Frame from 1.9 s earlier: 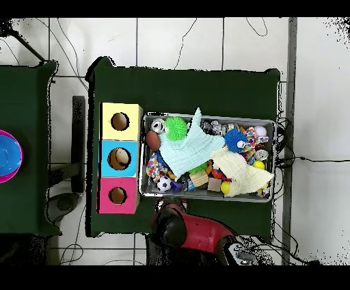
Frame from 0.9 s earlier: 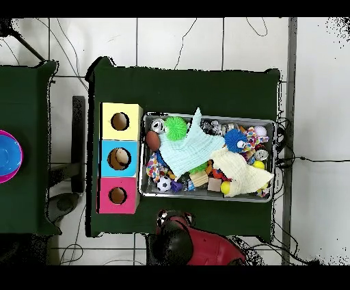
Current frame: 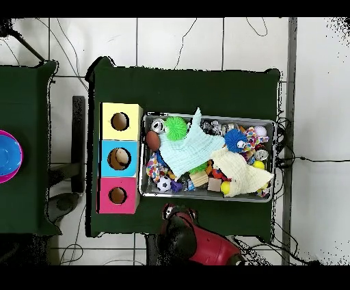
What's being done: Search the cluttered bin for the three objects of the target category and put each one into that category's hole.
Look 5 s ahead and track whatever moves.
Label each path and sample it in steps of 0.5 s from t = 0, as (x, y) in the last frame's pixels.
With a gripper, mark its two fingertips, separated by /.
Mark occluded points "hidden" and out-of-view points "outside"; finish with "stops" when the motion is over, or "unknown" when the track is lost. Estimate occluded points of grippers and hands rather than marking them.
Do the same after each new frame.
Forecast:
gripper: (176, 204)/(186, 206) (175, 204)/(185, 207) (176, 198)/(186, 201) (177, 197)/(186, 202) (177, 197)/(186, 202) (177, 198)/(186, 204) (189, 200)/(197, 207) (195, 206)/(203, 213) (199, 202)/(207, 210) (224, 183)/(232, 191) (231, 172)/(238, 180)

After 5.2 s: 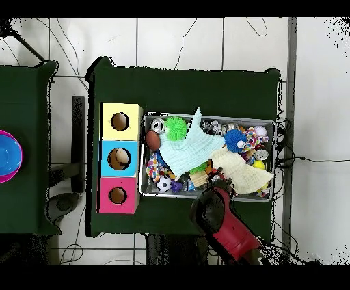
gripper: (226, 172)/(233, 180) (216, 173)/(223, 181) (208, 176)/(215, 184) (205, 175)/(212, 183) (201, 177)/(208, 185) (200, 176)/(207, 184) (198, 174)/(205, 182) (201, 176)/(207, 184) (204, 174)/(209, 182) (203, 172)/(208, 178) (201, 174)/(201, 174)

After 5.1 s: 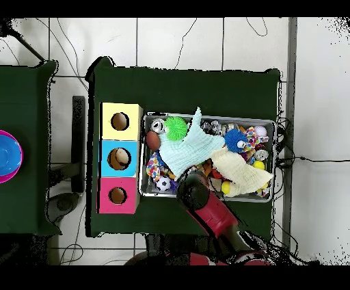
gripper: (200, 174)/(200, 174) (200, 173)/(201, 175) (196, 171)/(202, 179) (195, 171)/(201, 179) (193, 174)/(199, 182) (186, 179)/(193, 186) (188, 182)/(195, 190) (191, 181)/(197, 189) (194, 181)/(195, 183) (194, 179)/(194, 179) (194, 180)/(194, 180)

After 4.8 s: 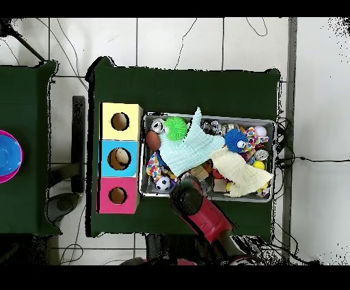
gripper: (194, 179)/(194, 179) (191, 184)/(191, 184) (191, 189)/(191, 189) (197, 189)/(203, 198) (197, 189)/(203, 198) (197, 190)/(203, 198) (197, 190)/(203, 198) (197, 190)/(203, 198) (197, 190)/(203, 198) (196, 190)/(202, 198) (190, 196)/(197, 204)

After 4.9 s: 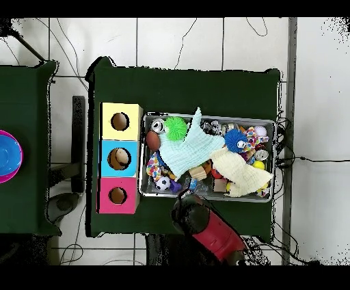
gripper: (191, 195)/(198, 203) (194, 194)/(201, 203) (210, 183)/(216, 191) (211, 177)/(217, 186) (205, 179)/(211, 187) (200, 183)/(206, 191) (201, 180)/(207, 188) (204, 180)/(207, 185) (207, 181)/(207, 181) (202, 180)/(205, 184) (195, 178)/(201, 186)

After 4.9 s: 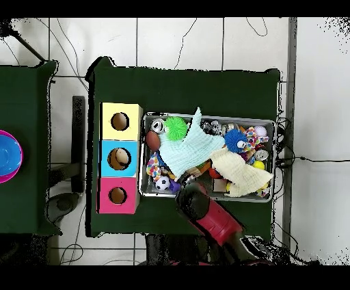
gripper: (195, 178)/(201, 186) (196, 178)/(202, 186) (203, 179)/(208, 188) (203, 180)/(207, 189) (204, 179)/(208, 188) (204, 180)/(207, 190) (198, 180)/(201, 189) (197, 180)/(200, 190) (203, 179)/(206, 189) stops

